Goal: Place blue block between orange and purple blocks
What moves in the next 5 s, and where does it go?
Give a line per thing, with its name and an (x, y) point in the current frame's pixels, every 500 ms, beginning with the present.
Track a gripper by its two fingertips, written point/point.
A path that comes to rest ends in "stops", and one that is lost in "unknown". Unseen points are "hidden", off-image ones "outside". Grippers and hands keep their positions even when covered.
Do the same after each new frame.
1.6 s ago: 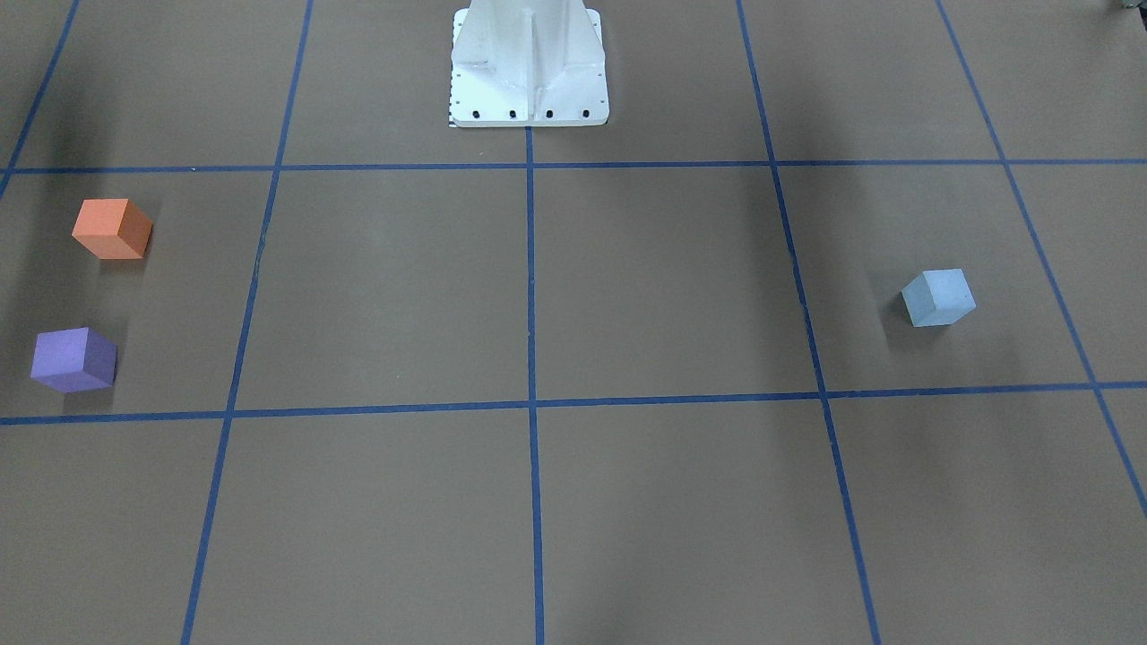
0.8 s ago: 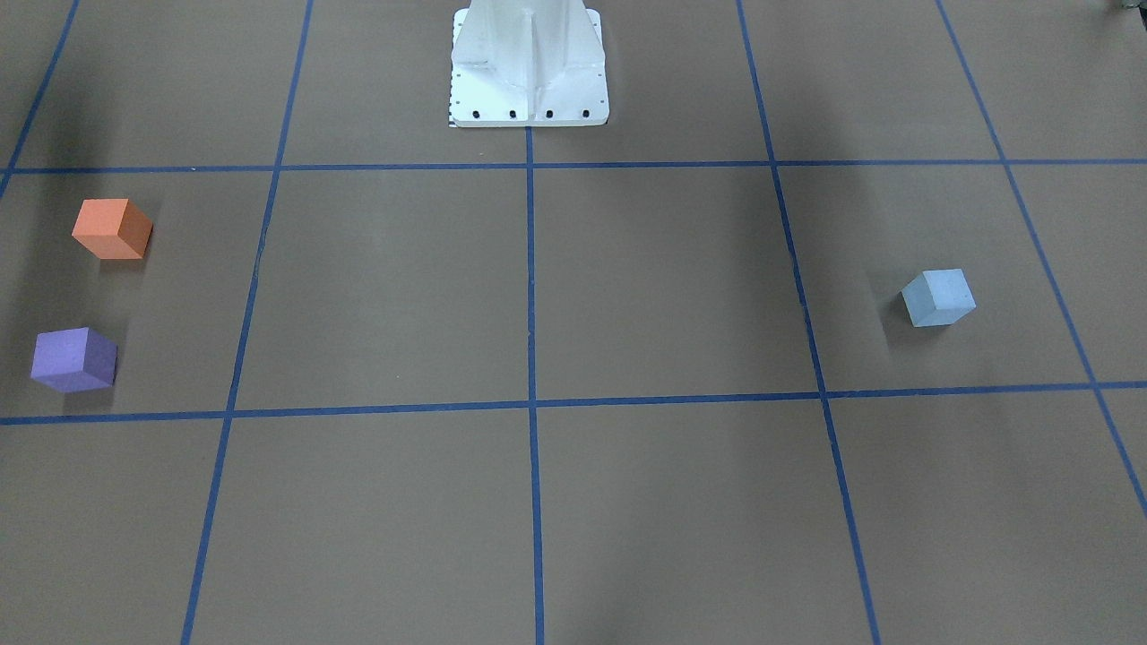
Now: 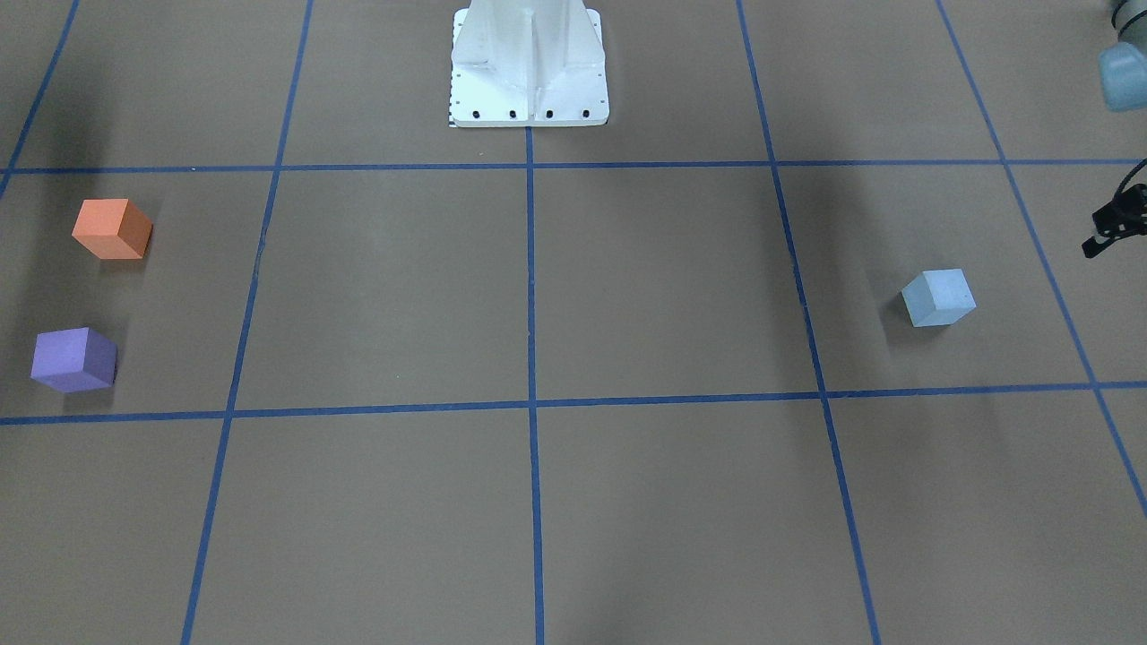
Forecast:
light blue block: (937, 297) (937, 297) (936, 298) (919, 301) (903, 305) (875, 307) (687, 285) (603, 278) (565, 279) (536, 279) (536, 279)
robot's left gripper: outside/(1086, 254) (1012, 276)/(955, 273) (967, 278)/(911, 275) (964, 291)/(908, 289) (942, 302)/(904, 300) (888, 308)/(852, 305) (704, 279)/(667, 277) (570, 278)/(535, 279) (555, 272)/(510, 274) (575, 274)/(511, 276) (728, 259)/(656, 254)

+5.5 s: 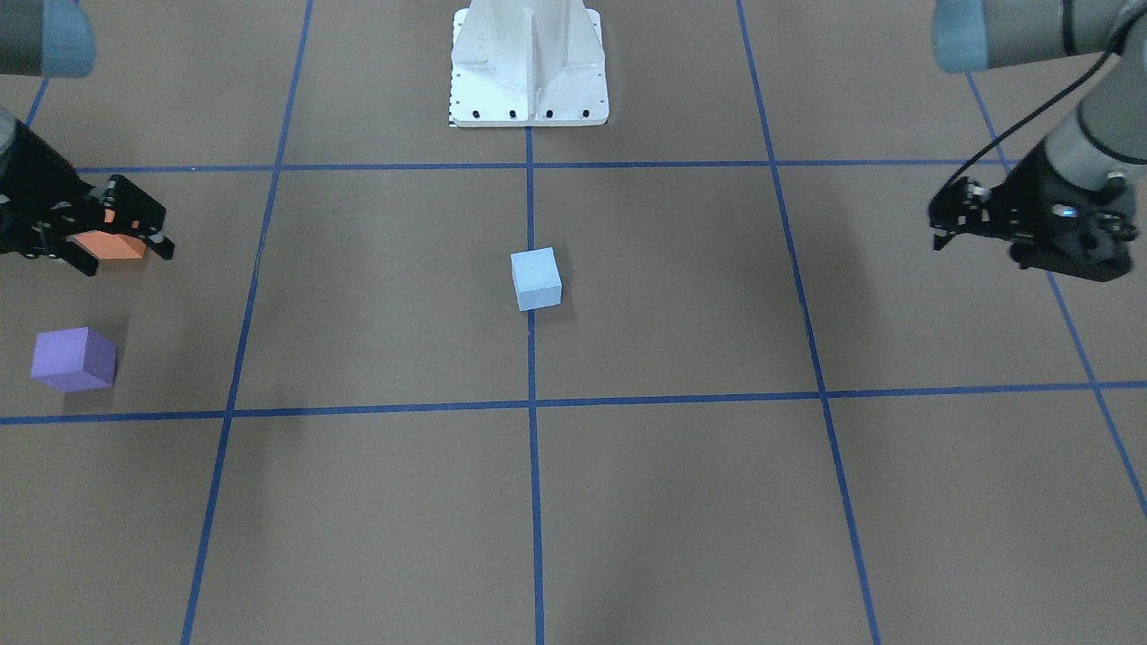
light blue block: (536, 279) (536, 279) (536, 279) (536, 279) (536, 279) (462, 279) (378, 279) (235, 278) (122, 280) (64, 285) (80, 287)
robot's left gripper: (1008, 264)/(930, 246) outside outside outside stops
robot's right gripper: (167, 255)/(95, 270) (380, 248)/(309, 257) (509, 241)/(442, 247) (568, 263)/(506, 270) (561, 273)/(502, 280) (551, 277)/(512, 282) (459, 275)/(417, 280) (240, 271)/(193, 276) (108, 280)/(65, 284) (93, 285)/(56, 287) (113, 288)/(75, 289)

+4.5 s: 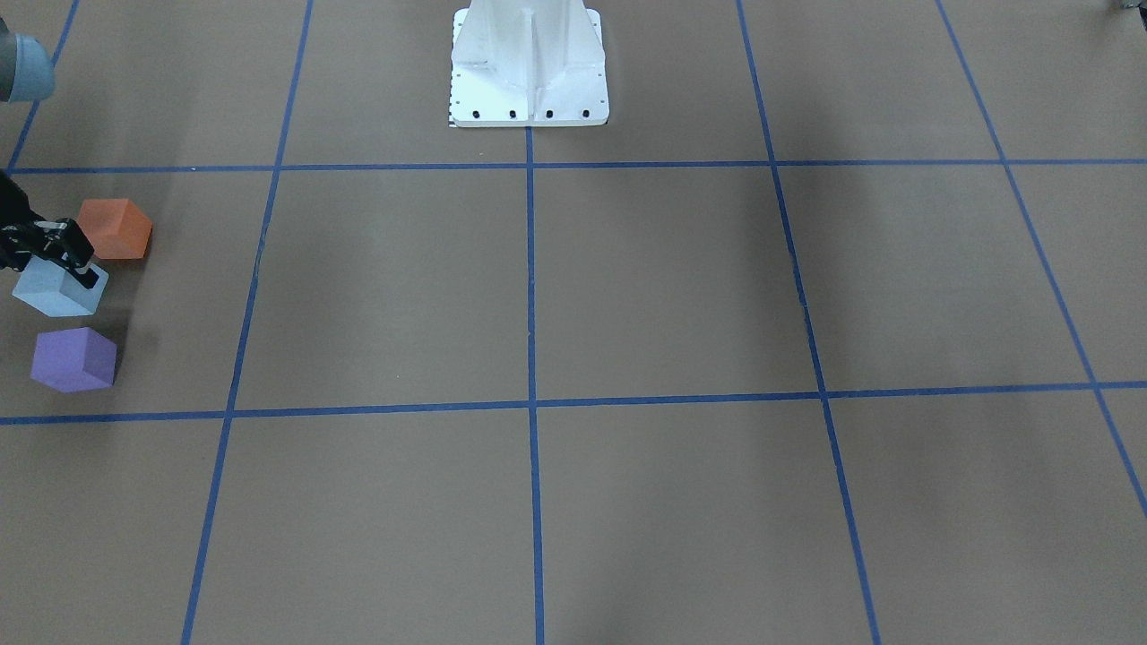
light blue block: (61, 285) (81, 287) (94, 288) stops
robot's right gripper: (94, 286)/(57, 287) (114, 288)/(76, 289) (124, 282)/(65, 286) (51, 265)/outside outside outside outside outside stops

